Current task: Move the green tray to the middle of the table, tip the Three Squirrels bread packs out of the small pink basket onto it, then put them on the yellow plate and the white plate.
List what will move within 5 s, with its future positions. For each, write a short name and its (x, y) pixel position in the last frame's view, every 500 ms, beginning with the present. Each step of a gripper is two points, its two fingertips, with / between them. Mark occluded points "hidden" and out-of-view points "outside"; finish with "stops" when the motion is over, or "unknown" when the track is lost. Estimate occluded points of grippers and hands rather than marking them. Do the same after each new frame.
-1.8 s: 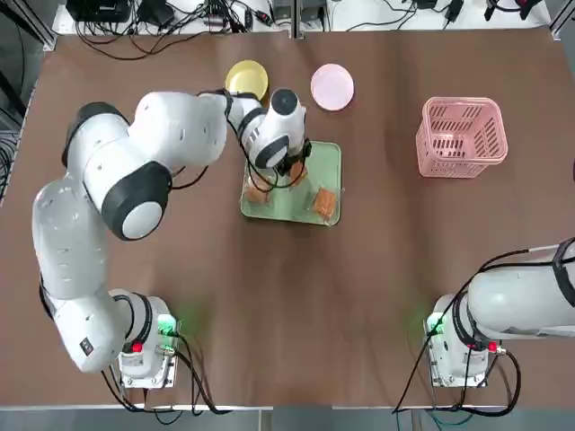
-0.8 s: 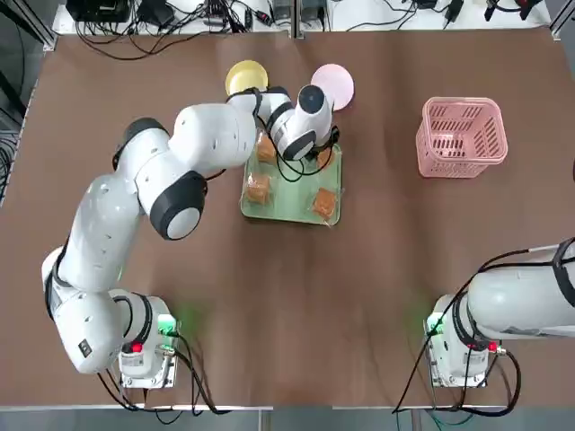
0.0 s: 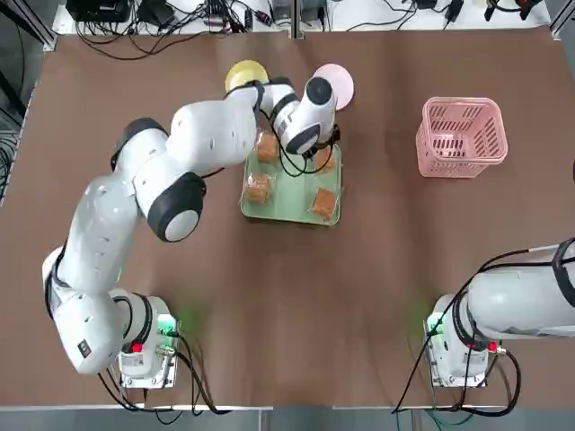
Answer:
left gripper: (311, 159)/(336, 149) (273, 110)/(302, 99) (230, 63)/(261, 57) outside outside (179, 66)/(206, 65) (213, 86)/(240, 86) (243, 114)/(268, 116) (253, 135)/(278, 136) (254, 148)/(277, 151) (253, 149)/(275, 153)
right gripper: (487, 20)/(524, 19) (485, 20)/(521, 19) (480, 18)/(515, 18) (458, 17)/(492, 16) (399, 40)/(429, 38) (354, 76)/(379, 74) (328, 119)/(351, 116) (315, 144)/(338, 140) (314, 153)/(337, 150) stops

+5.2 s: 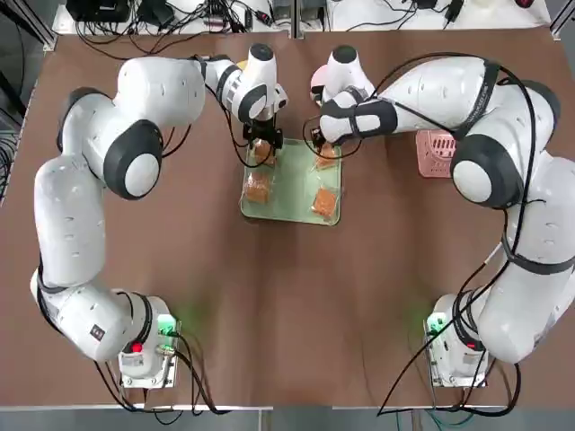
wrapped orange bread pack: (327, 154) (343, 108) (350, 74) (343, 67) (335, 73) (333, 78) stops
wrapped orange bread pack: (264, 153) (264, 153) (264, 152) (258, 133) (246, 99) (238, 79) (240, 69) (244, 71) (247, 78) stops
left gripper: (253, 149)/(274, 154) (253, 150)/(274, 154) (254, 147)/(274, 151) (250, 128)/(268, 132) (237, 95)/(256, 98) (229, 76)/(248, 78) (232, 66)/(250, 67) (234, 68)/(253, 69) (236, 80)/(257, 81) (238, 108)/(261, 111) (240, 135)/(265, 141)
right gripper: (319, 151)/(336, 149) (335, 104)/(352, 102) (343, 70)/(359, 69) (335, 63)/(351, 62) (327, 69)/(343, 69) (326, 75)/(342, 75) (323, 76)/(341, 76) (323, 76)/(347, 76) (325, 85)/(351, 85) (320, 125)/(344, 125) (315, 165)/(338, 165)

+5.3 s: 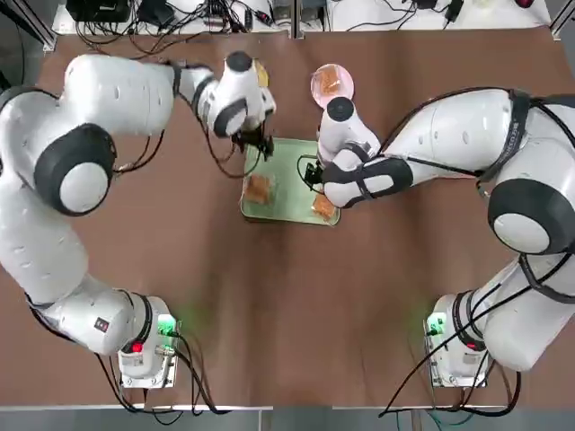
wrapped orange bread pack: (258, 188) (257, 189) (257, 191) (259, 193) (260, 188) (256, 164) (252, 127) (250, 108) (248, 89) (246, 70) (246, 71)
wrapped orange bread pack: (324, 203) (324, 204) (323, 205) (322, 201) (326, 164) (336, 107) (340, 74) (337, 72) (334, 71) stops
left gripper: (242, 152)/(267, 159) (245, 176)/(265, 181) (247, 185)/(267, 191) (250, 189)/(270, 197) (251, 185)/(271, 193) (247, 161)/(267, 168) (243, 124)/(264, 130) (241, 105)/(261, 109) (239, 86)/(259, 88) (236, 66)/(256, 66) (237, 69)/(258, 69)
right gripper: (312, 189)/(334, 189) (313, 193)/(334, 195) (315, 197)/(333, 199) (315, 194)/(331, 196) (319, 155)/(335, 157) (329, 97)/(345, 99) (332, 67)/(349, 68) (329, 66)/(346, 67) (326, 64)/(343, 66) stops

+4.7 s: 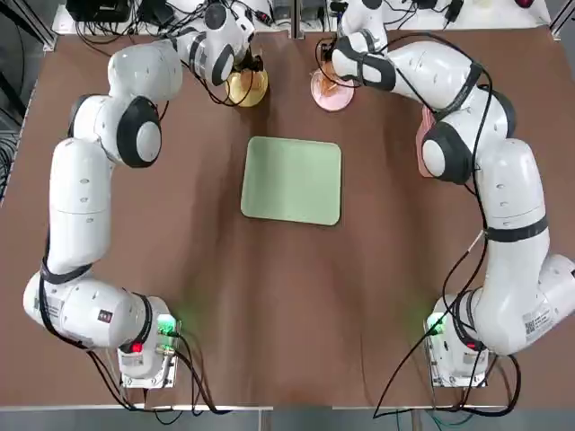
left gripper: (237, 69)/(258, 70) (237, 68)/(258, 68) (237, 67)/(258, 67) (237, 67)/(258, 67) (236, 66)/(258, 66) (234, 62)/(257, 61) (233, 58)/(257, 57) outside outside outside outside
right gripper: (323, 63)/(340, 65) (323, 66)/(339, 67) (322, 66)/(339, 68) (321, 69)/(339, 70) (320, 69)/(340, 71) (320, 63)/(342, 64) (320, 56)/(342, 57) outside outside (495, 27)/(530, 26) (498, 28)/(533, 27)

